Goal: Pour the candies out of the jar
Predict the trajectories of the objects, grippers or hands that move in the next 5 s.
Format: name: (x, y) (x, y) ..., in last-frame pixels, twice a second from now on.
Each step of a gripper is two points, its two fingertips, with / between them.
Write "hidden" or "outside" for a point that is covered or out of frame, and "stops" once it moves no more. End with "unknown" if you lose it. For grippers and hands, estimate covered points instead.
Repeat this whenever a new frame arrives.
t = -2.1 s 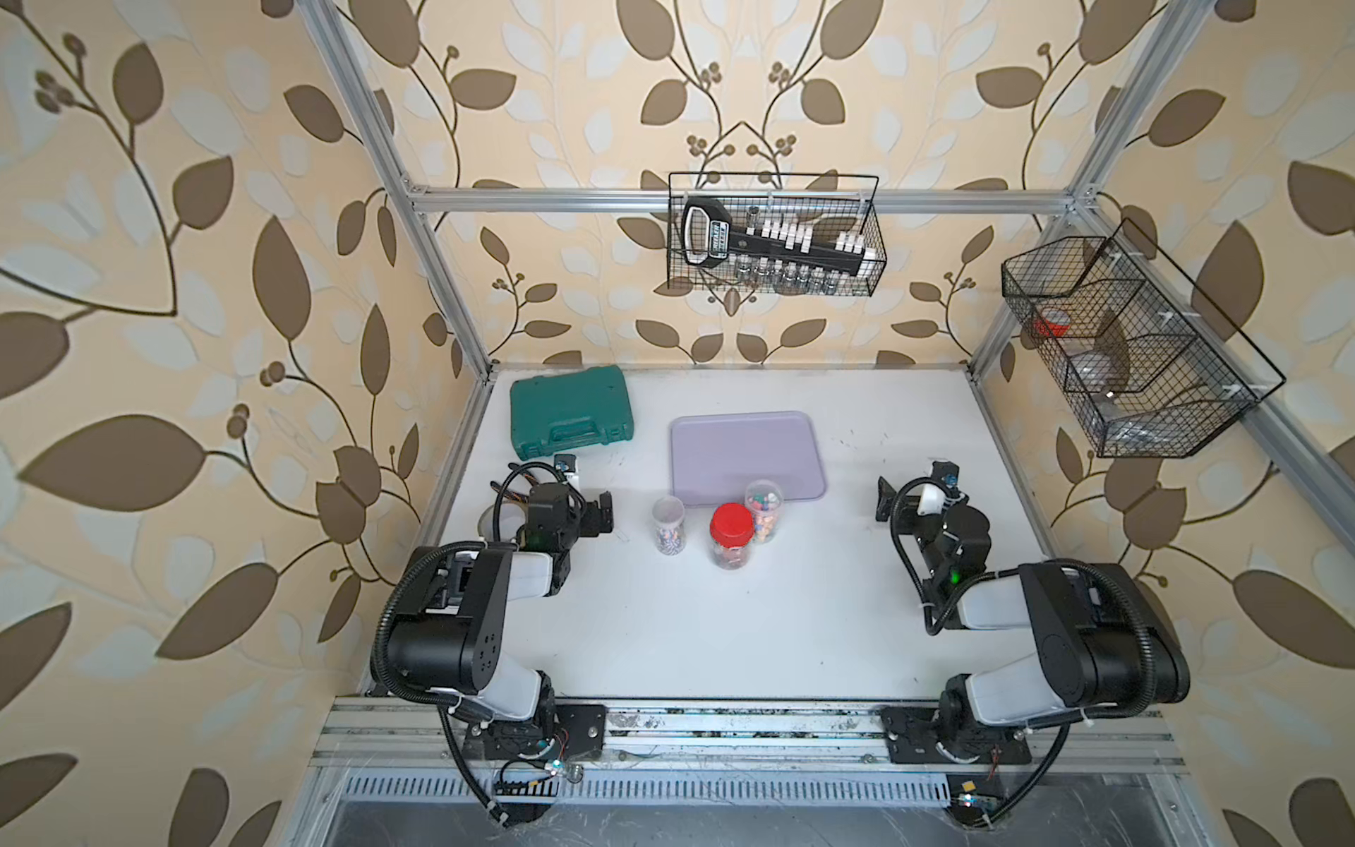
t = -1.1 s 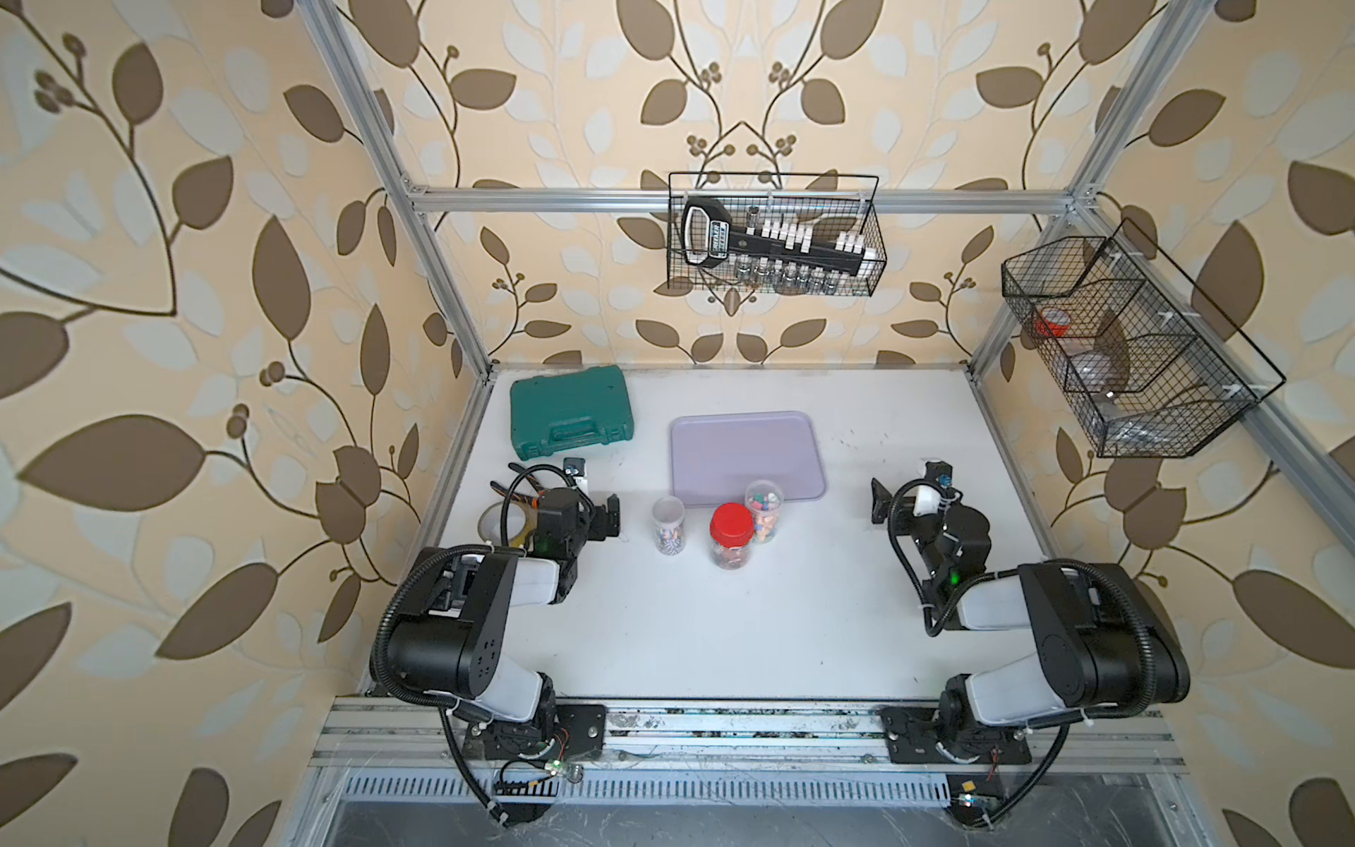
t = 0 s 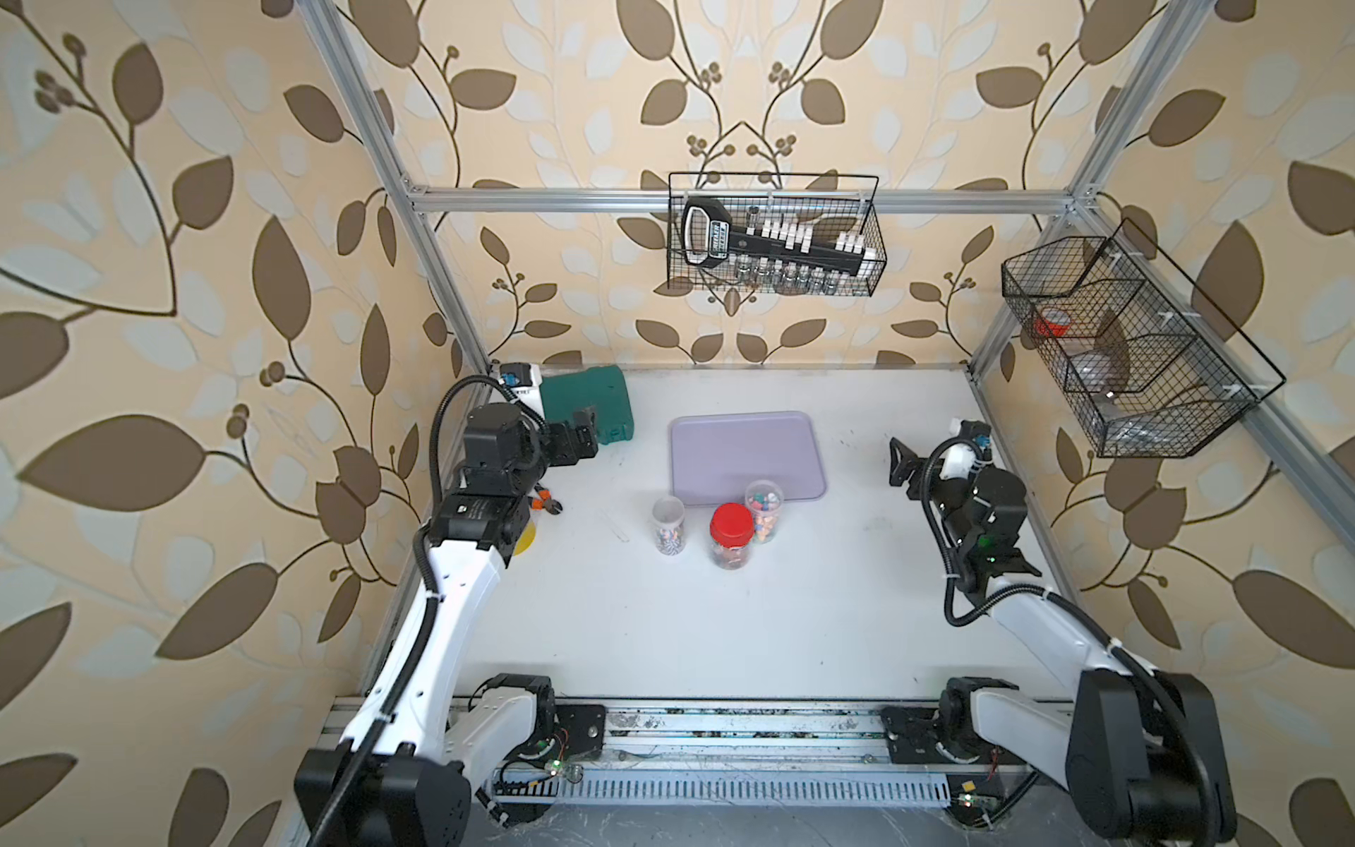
clear jar of colorful candies: (762, 510) (762, 510) (762, 510) (762, 510) (762, 510) (762, 510) (767, 510) (775, 509) (790, 497) (782, 465) (755, 447)
robot's left gripper: (535, 416)/(593, 411) (534, 440)/(594, 436) (573, 455)/(624, 451) (568, 440)/(621, 435) (564, 444)/(618, 438) (565, 445)/(618, 439) (565, 445)/(618, 439) (565, 446)/(618, 439) (577, 451)/(627, 445) (634, 453)/(668, 470) (661, 434)/(680, 461)
robot's right gripper: (893, 442)/(946, 444) (806, 447)/(861, 437) (758, 483)/(814, 467) (741, 497)/(792, 481) (742, 494)/(791, 482) (747, 495)/(791, 486) (752, 500)/(793, 493) (763, 505)/(795, 500) (776, 499)/(807, 494) (792, 441)/(822, 438) (763, 437)/(785, 435)

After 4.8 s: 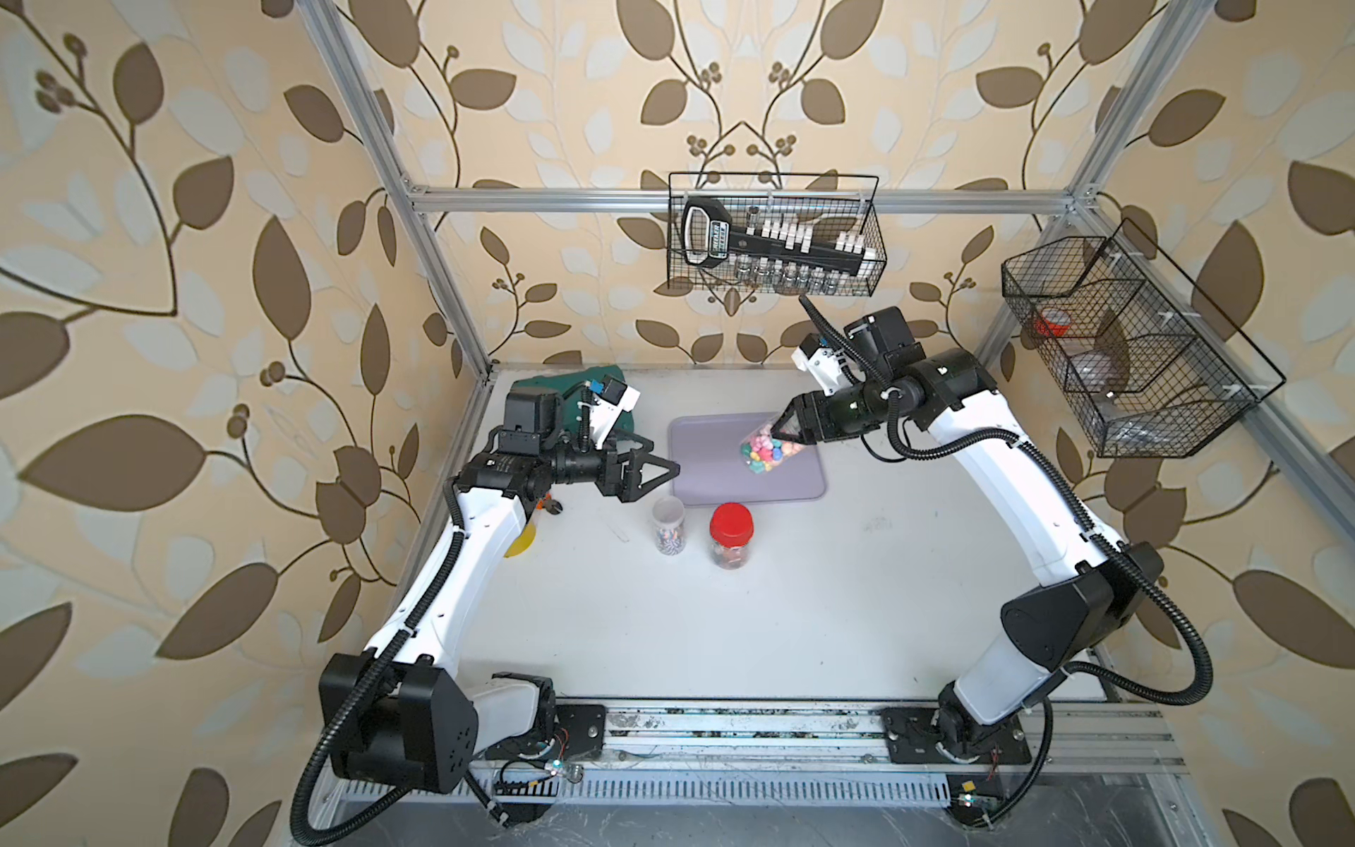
clear jar of colorful candies: (771, 445) (737, 449) (711, 464) (707, 462) (700, 463) (699, 464) (699, 464) (705, 462) stops
robot's left gripper: (653, 446)/(677, 468) (668, 439)/(682, 467) (681, 446)/(690, 474) (686, 457)/(690, 483) (688, 459)/(689, 480) (688, 463)/(689, 480) (688, 466)/(689, 482) (688, 468)/(693, 485) (685, 453)/(697, 472) stops
robot's right gripper: (776, 432)/(802, 429) (752, 432)/(768, 432) (717, 447)/(728, 448) (714, 444)/(724, 445) (707, 447)/(716, 447) (706, 446)/(715, 446) (704, 446)/(716, 447) (724, 423)/(740, 427) (752, 424)/(764, 430) (749, 416)/(754, 420) (734, 418)/(740, 424)

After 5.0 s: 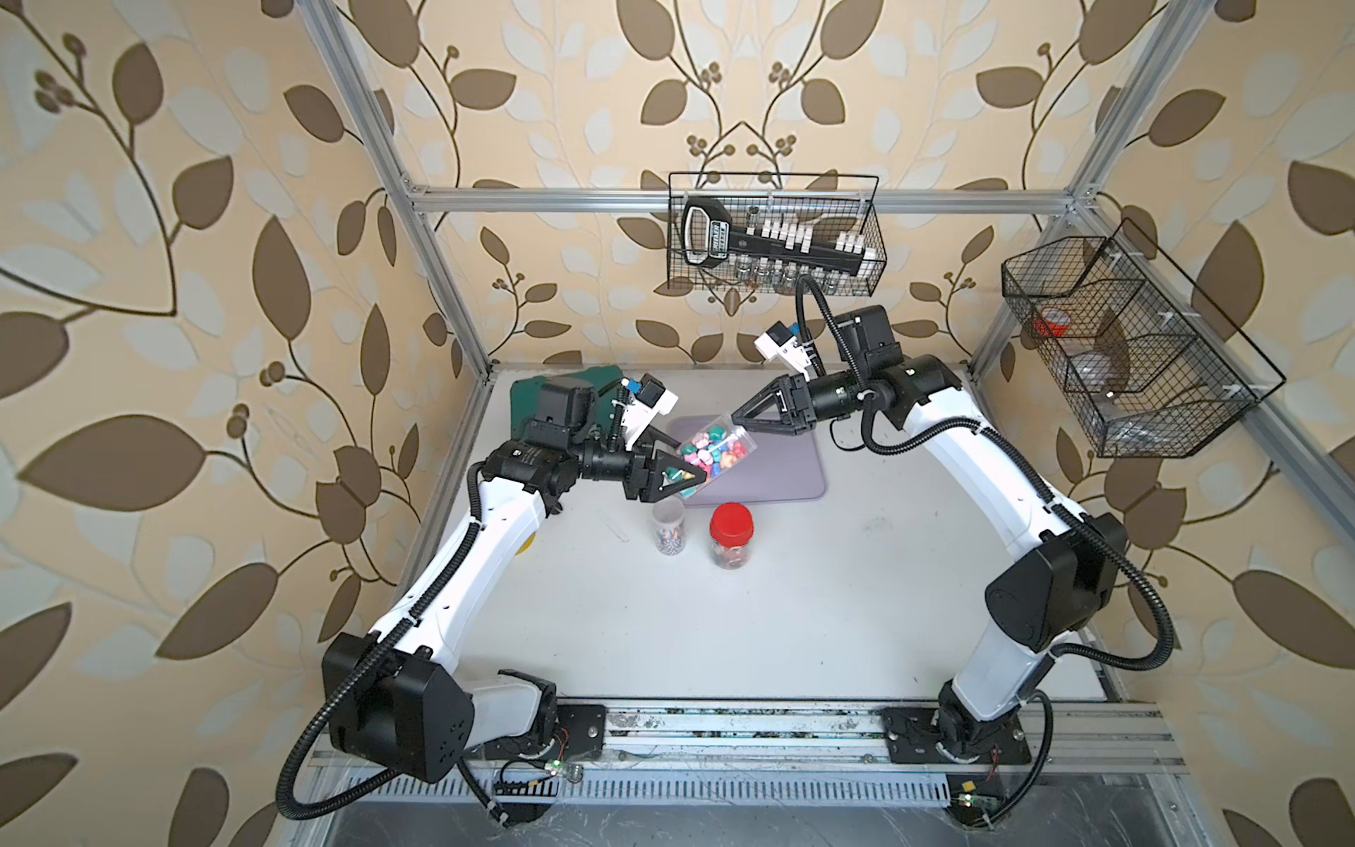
robot's right gripper: (734, 418)/(740, 424) (732, 420)/(738, 426) (732, 421)/(738, 428) (732, 423)/(735, 429) (736, 428)/(737, 430) (747, 439)/(741, 429) (754, 443)/(744, 424) (752, 437)/(743, 423) (774, 390)/(775, 395) (743, 408)/(753, 422) (733, 409)/(743, 420)

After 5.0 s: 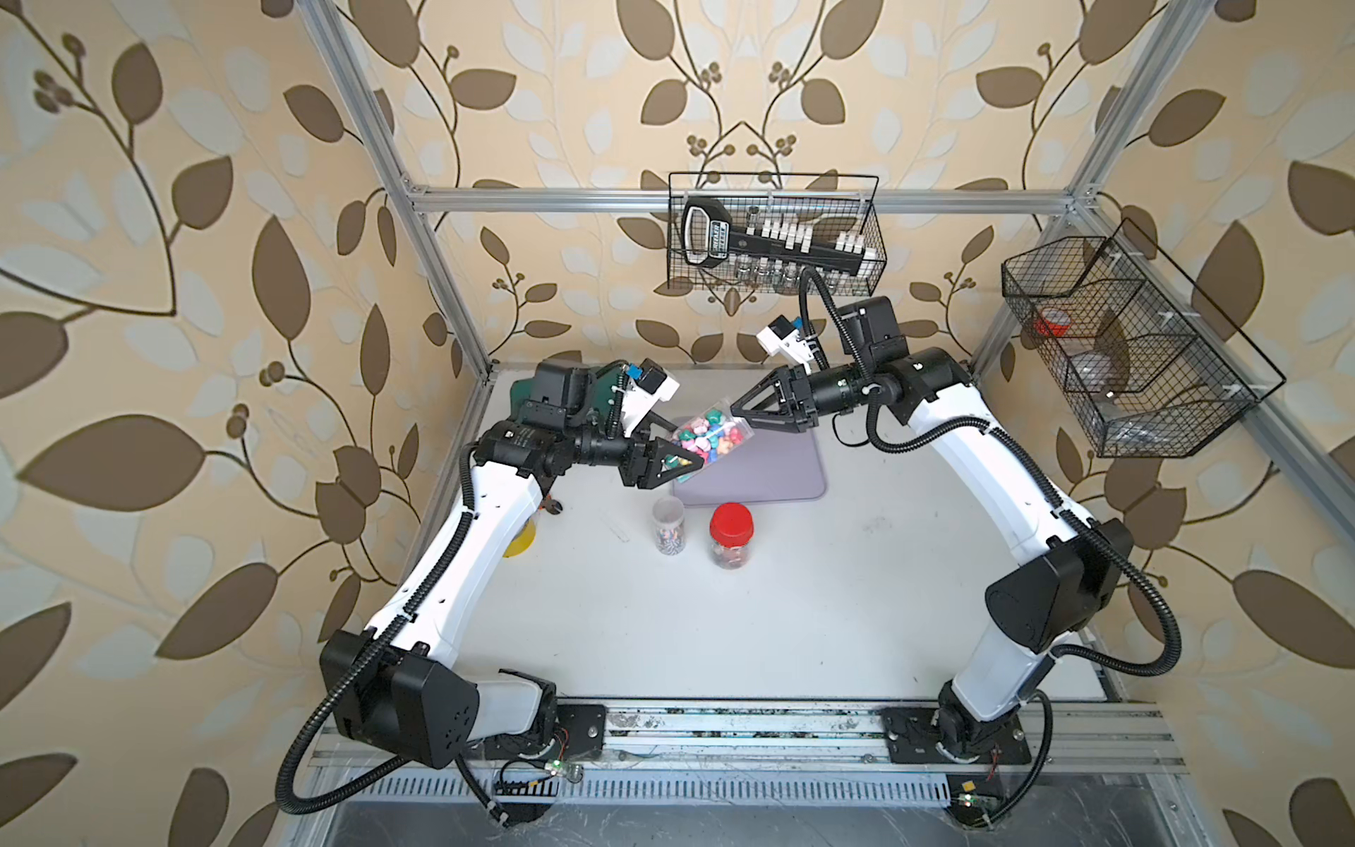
robot's left gripper: (689, 439)/(702, 462) (688, 440)/(702, 463) (690, 440)/(702, 462) (691, 441)/(704, 462) (693, 441)/(705, 460) (706, 450)/(712, 464) (712, 450)/(712, 461) (714, 449)/(712, 461) (713, 446)/(714, 461) (688, 429)/(703, 453) (684, 437)/(700, 461)
robot's right gripper: (733, 409)/(743, 420) (735, 412)/(743, 421) (735, 412)/(743, 421) (733, 412)/(740, 421) (735, 414)/(739, 419) (748, 429)/(745, 423) (755, 433)/(748, 417) (754, 439)/(744, 418) (763, 412)/(758, 404) (775, 391)/(780, 399) (737, 400)/(747, 412)

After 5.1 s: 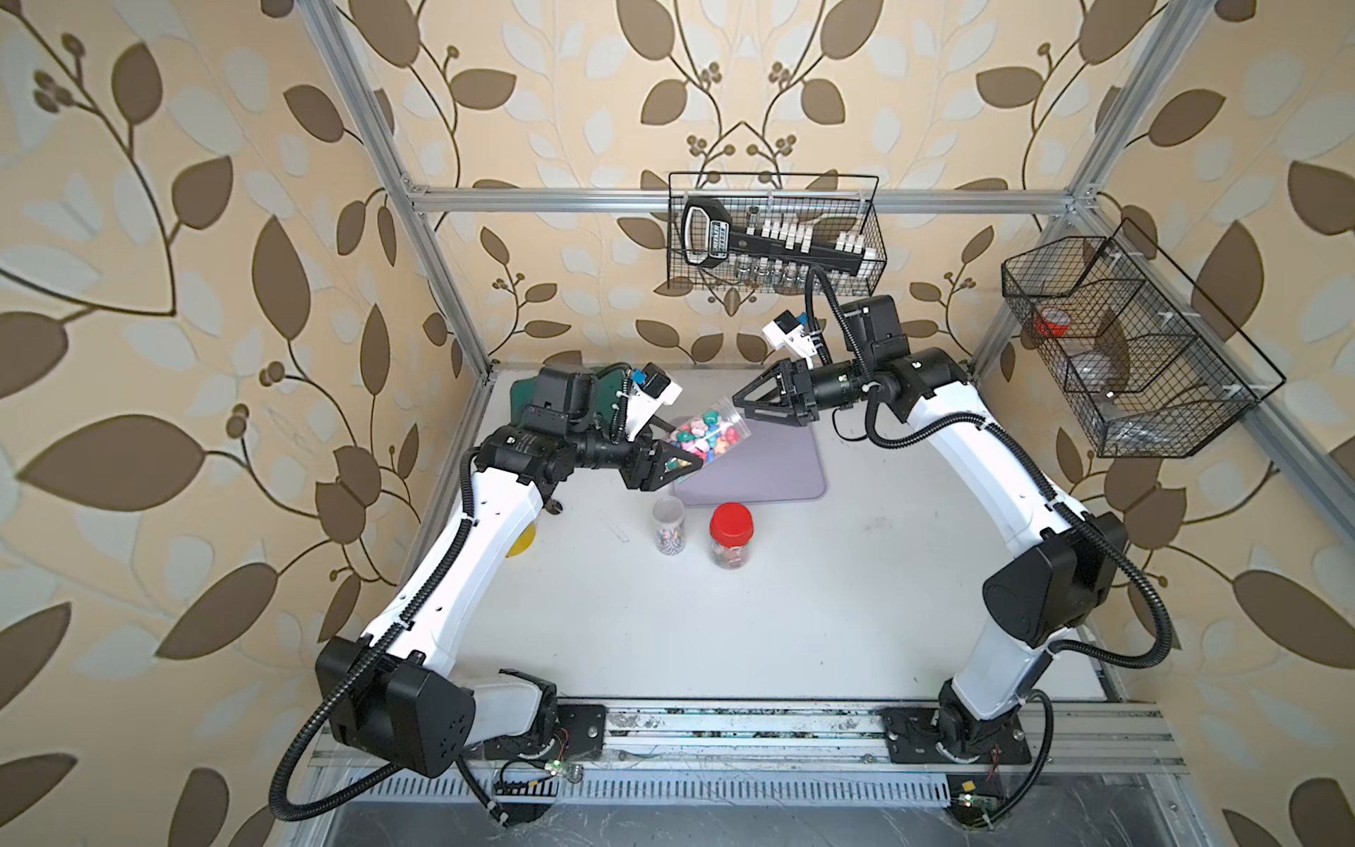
robot's left gripper: (684, 438)/(701, 462) (686, 440)/(702, 463) (687, 440)/(702, 463) (689, 439)/(704, 462) (689, 440)/(704, 462) (688, 441)/(704, 463) (693, 439)/(707, 460) (703, 444)/(713, 461) (709, 444)/(715, 459) (712, 446)/(715, 460) (717, 435)/(715, 452)
robot's right gripper: (735, 400)/(746, 412) (733, 402)/(742, 416) (732, 405)/(740, 417) (728, 408)/(736, 421) (729, 410)/(736, 420) (729, 411)/(736, 419) (732, 410)/(738, 416) (742, 419)/(743, 417) (752, 426)/(747, 412) (757, 430)/(748, 409) (756, 455)/(742, 430)

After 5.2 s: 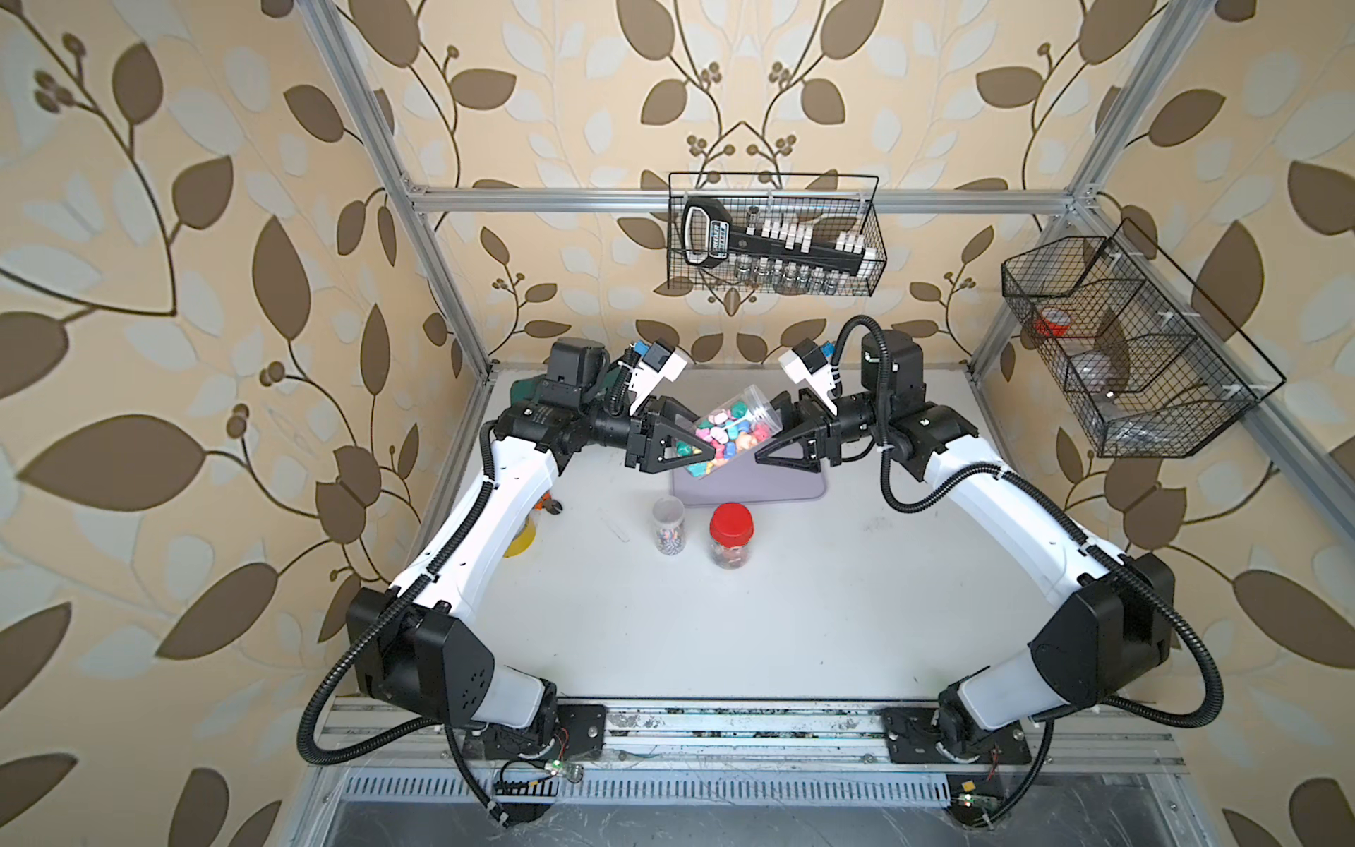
robot's right gripper: (756, 455)/(742, 431) (787, 424)/(779, 405) (761, 393)/(764, 403) (746, 397)/(750, 409) (746, 398)/(749, 409) (742, 401)/(746, 414) (742, 404)/(745, 414) (743, 406)/(745, 412) (757, 424)/(754, 417) (766, 431)/(757, 417) (773, 425)/(764, 411)

